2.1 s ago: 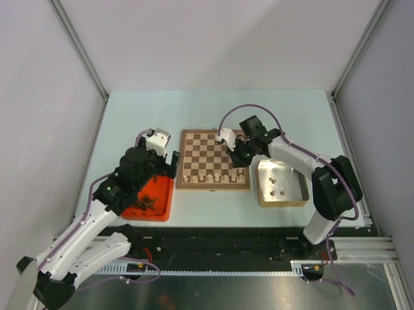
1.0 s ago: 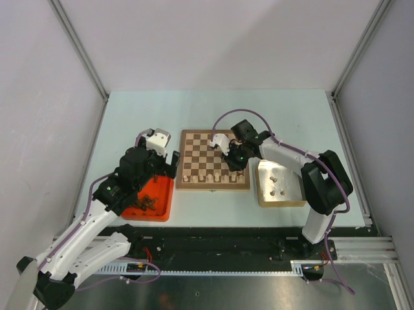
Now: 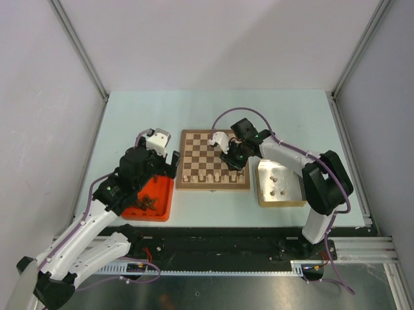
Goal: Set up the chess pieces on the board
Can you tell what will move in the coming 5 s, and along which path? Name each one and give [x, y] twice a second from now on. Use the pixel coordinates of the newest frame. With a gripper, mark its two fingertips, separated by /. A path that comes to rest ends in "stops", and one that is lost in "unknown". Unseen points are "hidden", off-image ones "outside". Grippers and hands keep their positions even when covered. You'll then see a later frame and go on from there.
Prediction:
light wooden pawn: [273, 180] [273, 180] [273, 180] [273, 180] hidden hidden hidden hidden hidden hidden [245, 187]
robot's left gripper: [156, 149]/[179, 158] [154, 148]/[177, 157] [154, 148]/[177, 158] [154, 148]/[177, 157] [153, 148]/[176, 157] [153, 148]/[176, 157] [153, 148]/[176, 157] [155, 148]/[178, 158] [172, 151]/[192, 162] [213, 166]/[223, 171] [233, 178]/[241, 178]
robot's right gripper: [230, 169]/[231, 166] [241, 161]/[243, 156] [265, 169]/[268, 163] [275, 182]/[279, 176] [275, 183]/[278, 177] [272, 184]/[275, 178] [273, 182]/[274, 180] [274, 182]/[275, 180] [271, 179]/[272, 177] [253, 184]/[253, 181] [246, 190]/[245, 187]

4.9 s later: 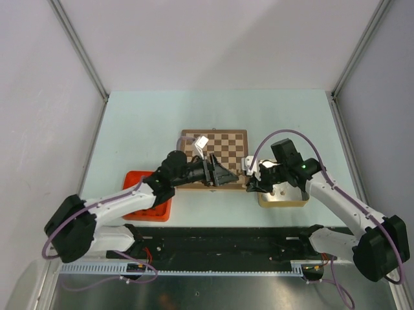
light wooden pawn: [245, 187] [244, 187] hidden hidden hidden hidden [242, 182] [220, 170] [198, 161] [187, 158] [180, 158]
robot's left gripper: [230, 177]/[238, 177] [238, 182]/[245, 181] [241, 186]/[246, 186] [243, 186]/[247, 186] [245, 186]/[246, 186] [245, 186]/[245, 186] [240, 180]/[240, 180] [217, 170]/[218, 170] [194, 159]/[195, 159] [180, 154]/[181, 154] [178, 156]/[179, 157]
robot's right gripper: [247, 189]/[246, 186] [245, 191]/[245, 188] [245, 191]/[245, 188] [245, 191]/[245, 188] [245, 191]/[245, 188] [246, 193]/[246, 184] [249, 194]/[249, 178] [254, 193]/[254, 177] [256, 192]/[257, 176] stops

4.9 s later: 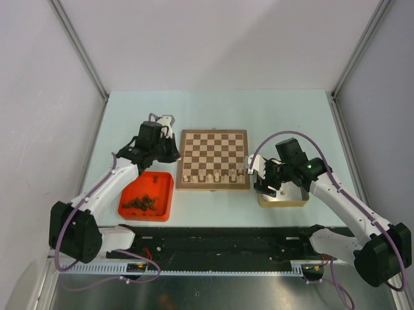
light wooden pawn: [180, 158] hidden hidden hidden hidden hidden hidden hidden hidden [187, 171] [187, 171]
robot's left gripper: [178, 155]/[179, 155] [184, 159]/[185, 160] [187, 166]/[188, 166] [187, 167]/[189, 167] [188, 167]/[189, 167] [188, 167]/[189, 168] [187, 168]/[189, 168] [184, 167]/[191, 168] [174, 151]/[192, 154] [157, 140]/[179, 145] [155, 152]/[176, 158]
robot's right gripper: [257, 191]/[258, 175] [257, 191]/[258, 175] [257, 191]/[258, 175] [257, 191]/[258, 175] [257, 192]/[258, 175] [257, 192]/[258, 175] [257, 192]/[258, 176] [257, 192]/[258, 176] [262, 185]/[266, 169] [277, 163]/[292, 149] [284, 168]/[298, 157]

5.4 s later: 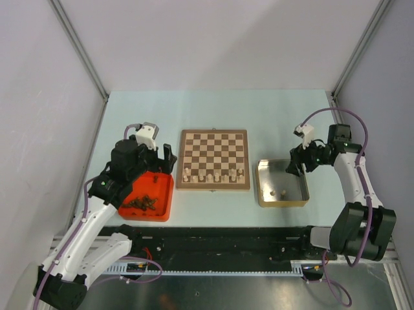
robot's left gripper: [154, 151]/[176, 157] [154, 151]/[176, 157] [154, 151]/[176, 157] [154, 151]/[176, 157] [154, 151]/[176, 157] [151, 151]/[174, 156] [141, 150]/[165, 154] [130, 149]/[155, 151] stops
robot's right gripper: [286, 170]/[296, 162] [277, 189]/[281, 181] [273, 194]/[276, 186] [273, 190]/[273, 190] [279, 179]/[279, 178] [250, 157]/[250, 156] [204, 155]/[204, 154] [193, 168]/[193, 168] [193, 168]/[193, 167] [194, 171]/[194, 171] [194, 171]/[194, 170]

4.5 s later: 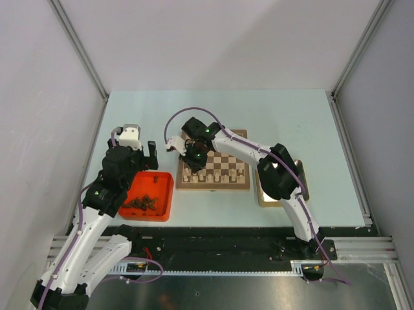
robot's left gripper: [130, 149]/[155, 150] [130, 149]/[155, 150] [130, 149]/[155, 150] [133, 148]/[158, 150] [140, 148]/[164, 152] stops
robot's right gripper: [194, 171]/[194, 171] [194, 171]/[194, 170] [192, 170]/[193, 166] [195, 161]/[197, 155] [256, 157]/[259, 149] [283, 183]/[289, 177] [281, 190]/[286, 185] [282, 191]/[285, 188] [284, 191]/[285, 191] [287, 175]/[287, 174] [244, 158]/[244, 157]

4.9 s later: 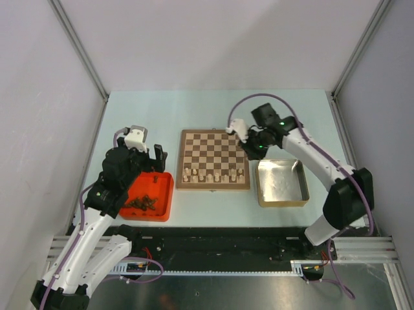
robot's left gripper: [142, 148]/[166, 153] [141, 148]/[165, 152] [136, 147]/[160, 151] [132, 147]/[157, 150] stops
robot's right gripper: [250, 158]/[250, 157] [211, 156]/[211, 155] [204, 166]/[205, 165] [203, 172]/[203, 171] [202, 171]/[202, 170] [202, 171]/[202, 170] [202, 173]/[203, 170] [201, 172]/[202, 165] [201, 163]/[203, 155] [212, 165]/[213, 156] [231, 160]/[234, 149]

